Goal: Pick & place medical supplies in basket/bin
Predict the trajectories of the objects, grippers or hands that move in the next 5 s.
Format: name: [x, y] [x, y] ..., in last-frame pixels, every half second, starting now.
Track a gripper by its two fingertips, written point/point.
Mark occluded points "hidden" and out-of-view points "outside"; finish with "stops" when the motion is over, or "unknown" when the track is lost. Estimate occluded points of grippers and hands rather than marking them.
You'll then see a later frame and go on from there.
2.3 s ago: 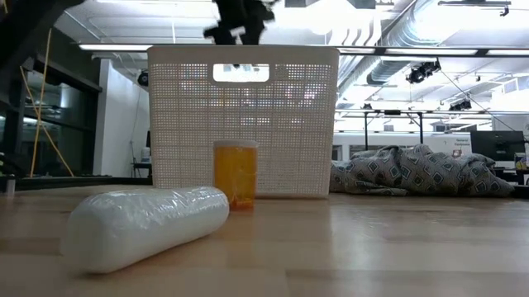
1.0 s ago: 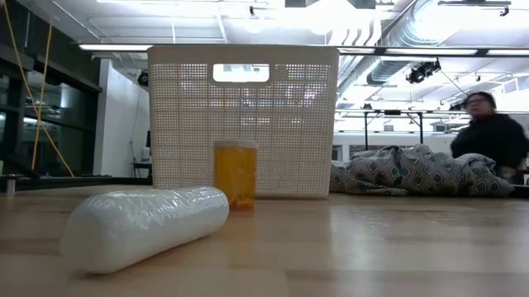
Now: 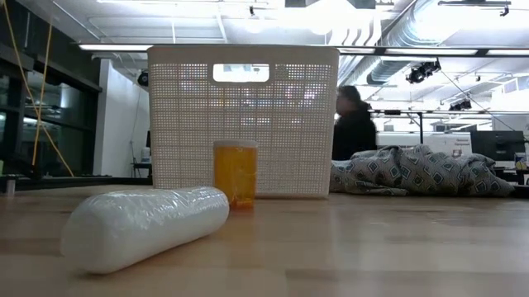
robot's right gripper: outside outside outside outside outside outside/[254, 17] outside/[244, 28] [224, 81]/[234, 92] [218, 131]/[231, 131] [215, 152]/[229, 146] [216, 155]/[230, 147]

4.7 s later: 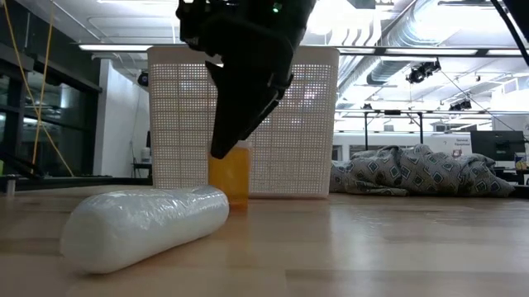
orange pill bottle with white cap: [229, 175] [230, 175] [231, 174] [232, 174] [233, 174] [232, 162] [231, 132] [231, 123] [231, 118] [226, 93] [209, 32]
robot's right gripper: [216, 155]/[230, 148] [216, 164]/[231, 156] [217, 175]/[231, 164] [219, 175]/[231, 165] [221, 174]/[229, 168] [222, 174]/[230, 169] [217, 131]/[226, 132] [217, 118]/[226, 122] [217, 118]/[226, 122] [212, 91]/[222, 99] [194, 24]/[206, 43]

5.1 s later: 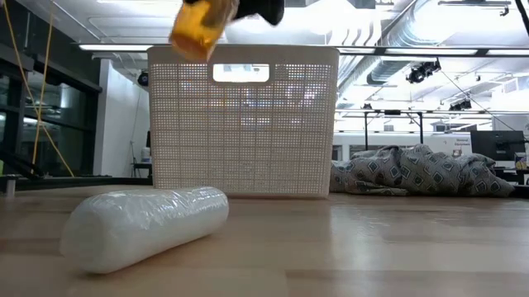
orange pill bottle with white cap: [205, 20] hidden hidden [260, 24] [247, 58] [244, 101] [250, 119] [251, 123] [254, 129] [257, 135] [260, 139]
robot's left gripper: outside outside outside outside outside outside [62, 14]/outside stops
robot's right gripper: [189, 5]/[202, 28] outside outside [249, 17]/[258, 24] [238, 54]/[246, 59] [240, 94]/[248, 97] [240, 117]/[247, 120] [240, 120]/[247, 122] [243, 124]/[250, 126] [243, 125]/[250, 129] [245, 127]/[252, 130]

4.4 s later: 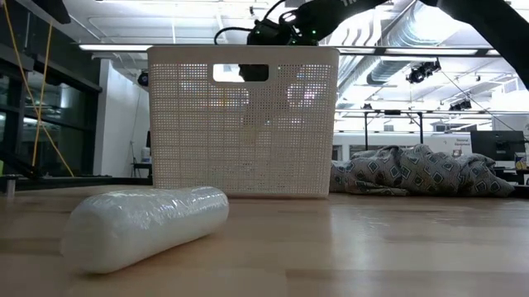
orange pill bottle with white cap: [257, 134] [259, 139] [261, 143] stops
robot's left gripper: [61, 14]/outside [62, 13]/outside [62, 13]/outside [63, 13]/outside outside outside outside [53, 39]/outside [136, 115]/[211, 35] [132, 152]/[219, 91] [114, 224]/[223, 171]
robot's right gripper: [244, 125]/[250, 129] [245, 126]/[251, 130] [251, 130]/[257, 133] [253, 132]/[260, 132] [233, 74]/[238, 78] outside/[245, 3] outside outside outside outside outside

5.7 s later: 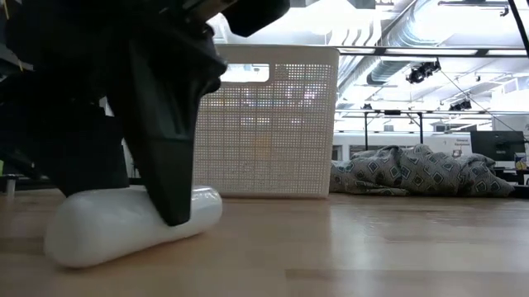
plastic-wrapped white gauze roll: [132, 224] [167, 176] [171, 138] [169, 122] [162, 120] [156, 60] [176, 1] hidden hidden hidden hidden
robot's left gripper: [121, 240]/[188, 217] [181, 176]/[217, 160] [165, 143]/[201, 128] [160, 128]/[196, 112] [154, 127]/[191, 109] [146, 87]/[180, 67] outside outside outside outside outside
robot's right gripper: outside outside outside outside outside outside outside outside outside outside/[314, 0] outside/[314, 2]

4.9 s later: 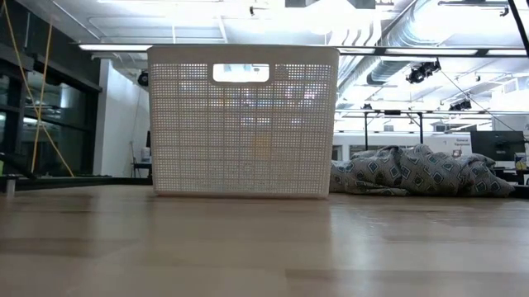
plastic-wrapped white gauze roll: hidden [217, 6] [208, 22] [227, 52] [231, 87] [237, 116] [239, 124] [243, 130] [247, 145] [248, 148] [248, 151]
robot's left gripper: outside [214, 3]/[225, 2] [204, 20]/[214, 21] [227, 45]/[237, 45] [233, 91]/[242, 88] [241, 116]/[250, 113] [244, 124]/[253, 121] [250, 129]/[259, 125] [252, 136]/[261, 131] [251, 136]/[261, 132] [244, 139]/[268, 129]
robot's right gripper: outside/[315, 2] outside outside outside [343, 3]/outside [341, 7]/[356, 4] [342, 10]/[356, 8] stops

